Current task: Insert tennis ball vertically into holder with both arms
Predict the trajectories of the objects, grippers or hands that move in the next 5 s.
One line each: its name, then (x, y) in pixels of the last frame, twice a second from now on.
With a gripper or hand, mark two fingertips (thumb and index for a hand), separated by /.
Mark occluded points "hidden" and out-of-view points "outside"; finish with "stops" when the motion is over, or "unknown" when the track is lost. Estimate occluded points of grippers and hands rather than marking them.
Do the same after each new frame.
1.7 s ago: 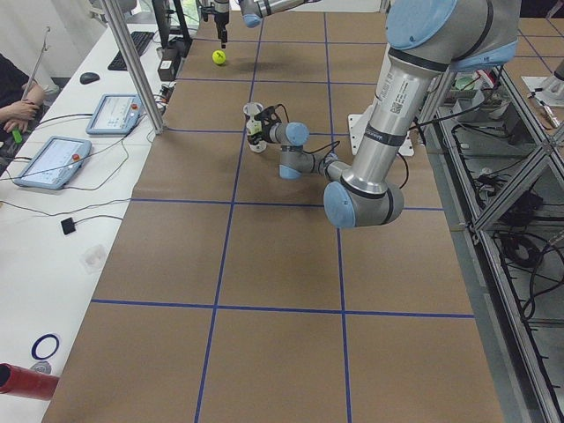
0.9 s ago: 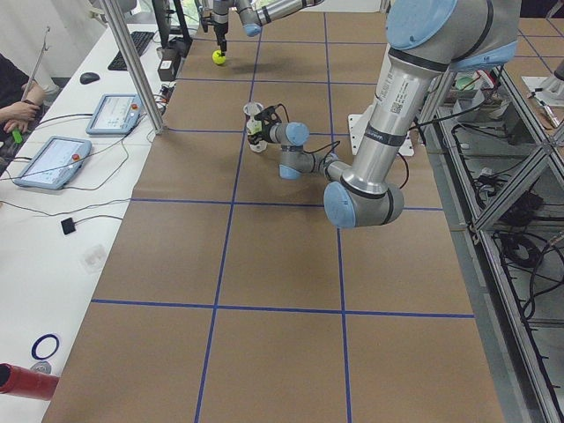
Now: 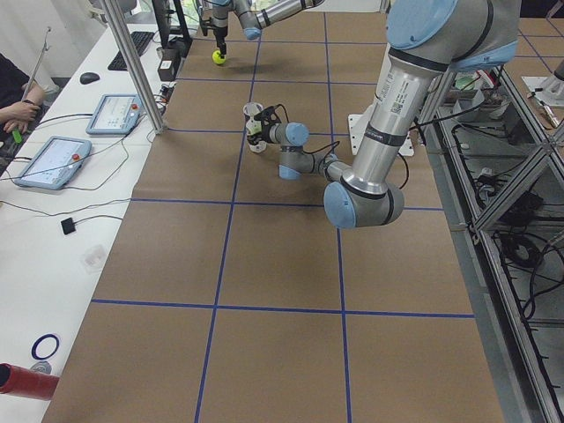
yellow tennis ball: (219, 57) (219, 57) (215, 55) (212, 41) (223, 41) (240, 59) (250, 80) (251, 91) (251, 101) (252, 105) (253, 108)
robot's right gripper: (223, 60)/(220, 49) (223, 63)/(220, 52) (220, 63)/(217, 55) (211, 45)/(209, 39) (220, 41)/(220, 37) (241, 62)/(243, 59) (246, 86)/(249, 82) (247, 100)/(250, 94) stops

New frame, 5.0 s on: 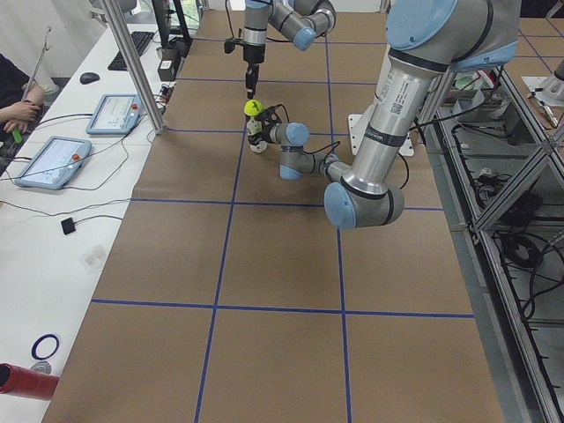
yellow tennis ball: (253, 108) (253, 110) (253, 112) (255, 124) (257, 138) stops
robot's left gripper: (250, 137)/(262, 130) (250, 138)/(262, 130) (250, 137)/(262, 129) (250, 137)/(262, 129) (250, 138)/(263, 129) (249, 138)/(264, 128) (249, 138)/(265, 128) (250, 141)/(266, 131) (253, 138)/(268, 128) (257, 140)/(273, 130) (272, 141)/(288, 129)
robot's right gripper: (249, 100)/(252, 95) (251, 102)/(251, 102) (252, 109)/(252, 109) (247, 104)/(249, 100) (241, 92)/(245, 86) (235, 83)/(241, 79) (231, 78)/(237, 74) (229, 77)/(235, 72) (227, 73)/(233, 69) (227, 72)/(233, 67) (226, 68)/(232, 64)

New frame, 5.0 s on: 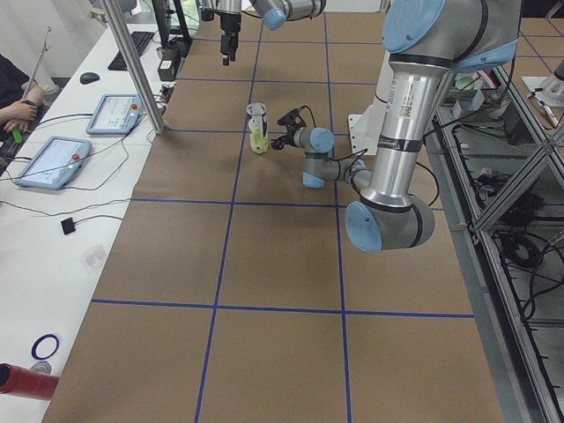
human hand on the left: (36, 106)/(34, 117) (37, 106)/(34, 117) (37, 106)/(34, 117) (38, 106)/(34, 117) (38, 106)/(34, 117) (38, 106)/(34, 117) (38, 106)/(35, 117) (39, 107)/(35, 117) (37, 111)/(33, 121) (32, 116)/(29, 127) (27, 120)/(25, 131)
human hand on the right: (25, 123)/(19, 130) (25, 123)/(19, 130) (25, 123)/(19, 130) (25, 123)/(19, 130) (25, 123)/(19, 130) (25, 123)/(19, 130) (25, 123)/(19, 130) (25, 123)/(19, 130) (25, 124)/(19, 131) (24, 120)/(19, 126) (24, 113)/(18, 118)
robot's left gripper: (272, 141)/(288, 129) (283, 153)/(300, 140) (256, 174)/(274, 159) (219, 210)/(236, 192) (215, 246)/(230, 224) (236, 286)/(252, 260) (242, 305)/(257, 277) (235, 297)/(245, 268) (237, 300)/(247, 270) stops
robot's right gripper: (226, 68)/(232, 64) (233, 50)/(236, 46) (245, 39)/(243, 33) (257, 29)/(253, 22) (266, 24)/(262, 17) (267, 13)/(265, 6) (273, 9)/(272, 2) (277, 11)/(276, 5) stops

